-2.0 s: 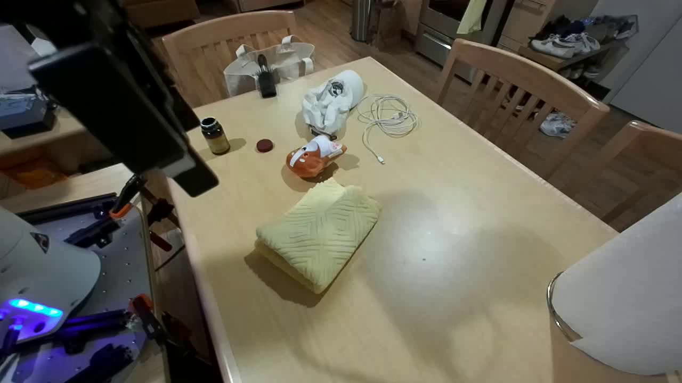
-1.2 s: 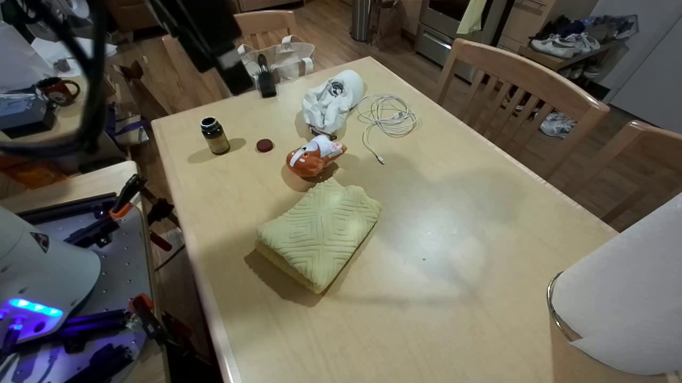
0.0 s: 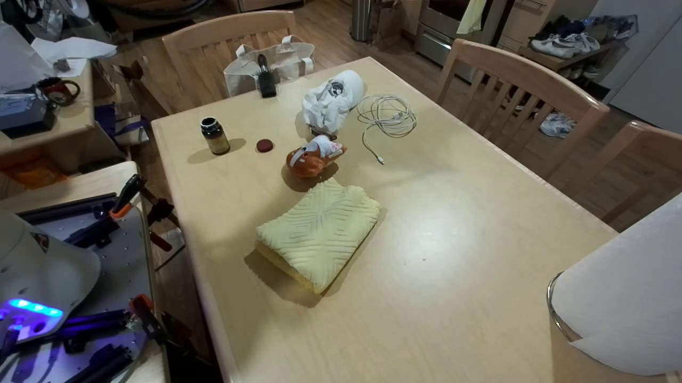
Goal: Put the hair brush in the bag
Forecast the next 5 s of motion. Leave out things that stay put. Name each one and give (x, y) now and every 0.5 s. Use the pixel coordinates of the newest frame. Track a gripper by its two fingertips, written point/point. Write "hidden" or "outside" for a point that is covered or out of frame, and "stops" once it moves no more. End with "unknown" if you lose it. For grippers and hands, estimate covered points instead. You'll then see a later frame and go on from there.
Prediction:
gripper: outside outside outside (259, 2)/(217, 6) outside (251, 34)/(219, 37) (258, 44)/(228, 47) (255, 53)/(225, 53) (261, 67)/(234, 69) (268, 69)/(243, 75) (278, 61)/(253, 70)

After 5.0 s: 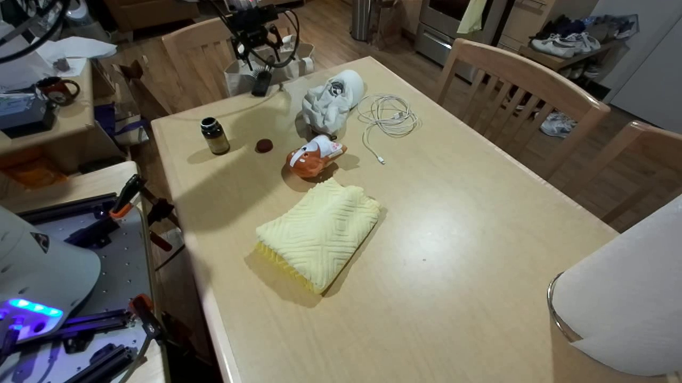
black hair brush: (263, 78) (263, 78) (263, 78) (265, 76) (263, 58) (254, 30) (245, 23) (241, 19) (252, 28) (257, 39) hidden
gripper: (278, 61)/(253, 70) (279, 64)/(254, 71) (280, 67)/(258, 74) (276, 69)/(267, 72) (271, 57)/(264, 59) (251, 2)/(244, 5) outside outside (246, 3)/(240, 6) (250, 15)/(243, 17) (251, 19)/(244, 20)

